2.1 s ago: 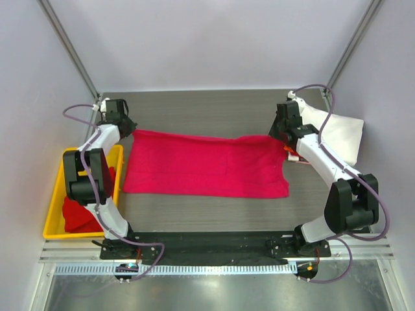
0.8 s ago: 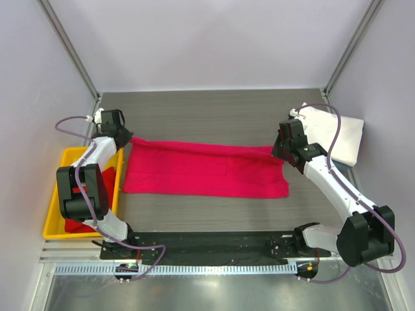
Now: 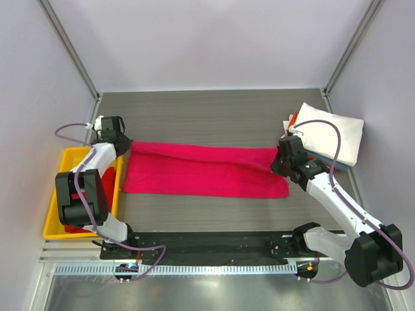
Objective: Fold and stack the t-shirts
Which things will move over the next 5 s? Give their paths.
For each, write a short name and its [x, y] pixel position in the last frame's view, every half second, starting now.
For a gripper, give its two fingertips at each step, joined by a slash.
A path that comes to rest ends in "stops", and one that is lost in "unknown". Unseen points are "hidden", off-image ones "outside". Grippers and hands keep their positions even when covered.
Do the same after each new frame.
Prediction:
robot's left gripper: [127, 146]/[127, 146] [124, 152]/[128, 148] [131, 143]/[139, 135] [191, 145]/[198, 142] [222, 145]/[226, 145] [234, 150]/[234, 150] [237, 155]/[237, 155] stops
robot's right gripper: [272, 167]/[273, 167] [266, 173]/[276, 177] [260, 171]/[271, 174] [258, 163]/[267, 165] [264, 162]/[264, 162] [257, 161]/[257, 161] [252, 163]/[252, 163] [240, 169]/[240, 169] [248, 161]/[248, 161] [253, 168]/[253, 168] [237, 184]/[237, 184]

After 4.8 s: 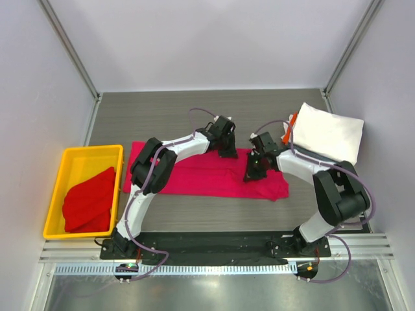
robot's left gripper: [238, 158]/[238, 158] [238, 158]/[238, 158] [232, 156]/[239, 155] [243, 169]/[252, 171] [239, 175]/[246, 175] [241, 175]/[244, 175] [238, 175]/[238, 175] [226, 181]/[228, 182] [216, 174]/[219, 175] [190, 165]/[190, 165] [176, 174]/[176, 174]
robot's right gripper: [244, 180]/[244, 180] [240, 179]/[247, 180] [265, 180]/[268, 181] [272, 173]/[272, 173] [267, 164]/[267, 164] [266, 166]/[266, 166] [266, 169]/[266, 169] [264, 170]/[264, 170] [264, 169]/[264, 169] [264, 179]/[264, 179] [268, 187]/[268, 187]

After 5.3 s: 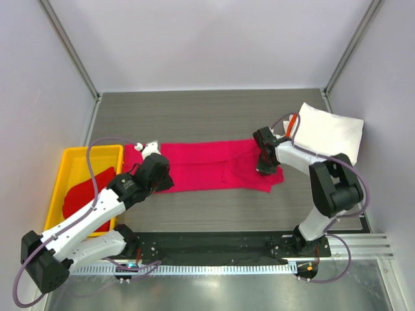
crimson t-shirt: [201, 167] [191, 150] [185, 139] [185, 139] [185, 139] [190, 147] [195, 154] [215, 165] stops
robot's left gripper: [172, 179]/[172, 179] [170, 183]/[170, 183] [169, 182]/[171, 181] [159, 184]/[159, 184] [149, 180]/[149, 180] [153, 185]/[153, 185] [196, 206]/[196, 206] [247, 215]/[247, 215] [213, 211]/[220, 211] [179, 227]/[188, 225] [178, 230]/[187, 227]
robot's right gripper: [263, 175]/[263, 175] [228, 110]/[235, 112] [243, 121]/[245, 122] [245, 163]/[245, 163] [247, 174]/[247, 174] [247, 169]/[247, 169] [250, 166]/[250, 166] [269, 165]/[269, 165] [256, 187]/[263, 190] [249, 218]/[256, 220] [236, 223]/[244, 223]

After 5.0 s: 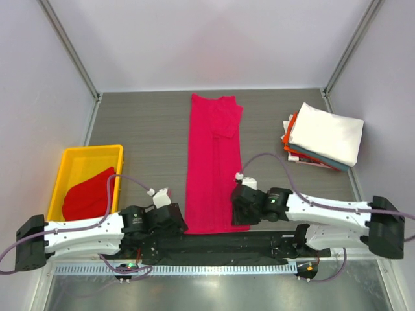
robot's right gripper: [233, 223]/[241, 223] [222, 222]/[228, 221] [223, 225]/[227, 224] [225, 225]/[225, 225] [220, 222]/[220, 222] [215, 228]/[216, 228] [213, 223]/[222, 222] [248, 192]/[249, 192] [237, 156]/[237, 156] [232, 127]/[232, 127] [229, 127]/[229, 127]

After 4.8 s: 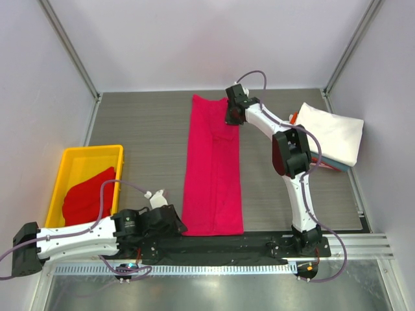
crimson t-shirt: [213, 167] [215, 163] [216, 160] [216, 160] [216, 160] [216, 160] [216, 158] [215, 153] [215, 140] [216, 135] [216, 133]
robot's left gripper: [182, 230]/[186, 228] [178, 230]/[184, 228] [177, 231]/[184, 228] [178, 226]/[185, 223] [177, 222]/[184, 220] [182, 220]/[188, 218] [189, 220]/[189, 220] [190, 200]/[190, 200] [183, 169]/[183, 169] [190, 148]/[190, 148] [191, 135]/[191, 135]
robot's right gripper: [228, 124]/[228, 124] [228, 122]/[228, 122] [221, 116]/[229, 118] [240, 154]/[247, 155] [246, 212]/[253, 213] [245, 218]/[252, 220] [245, 220]/[245, 220] [241, 198]/[241, 198] [245, 161]/[245, 161] [244, 141]/[244, 141] [242, 132]/[242, 132]

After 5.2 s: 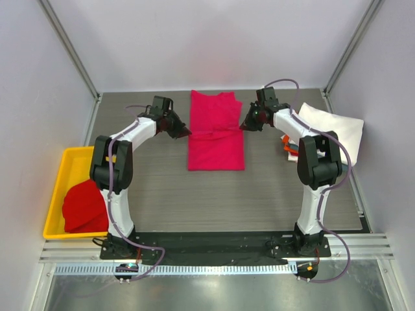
crimson t-shirt: [216, 132] [216, 132] [216, 132] [216, 132] [216, 135] [219, 145] [224, 158] [224, 154] [223, 152] [224, 146] [222, 137]
robot's left gripper: [191, 133]/[191, 133] [184, 142]/[193, 133] [185, 168]/[192, 162] [188, 172]/[193, 168] [191, 169]/[191, 169] [193, 179]/[193, 179] [196, 192]/[196, 192] [201, 171]/[201, 171] [194, 148]/[194, 148] [198, 130]/[198, 130] [190, 120]/[200, 108]
robot's right gripper: [242, 128]/[242, 128] [239, 133]/[250, 138] [244, 164]/[251, 168] [241, 167]/[243, 168] [242, 168]/[242, 168] [249, 177]/[249, 177] [260, 184]/[260, 184] [262, 167]/[262, 167] [254, 143]/[254, 143] [252, 126]/[252, 126] [239, 107]/[252, 116]

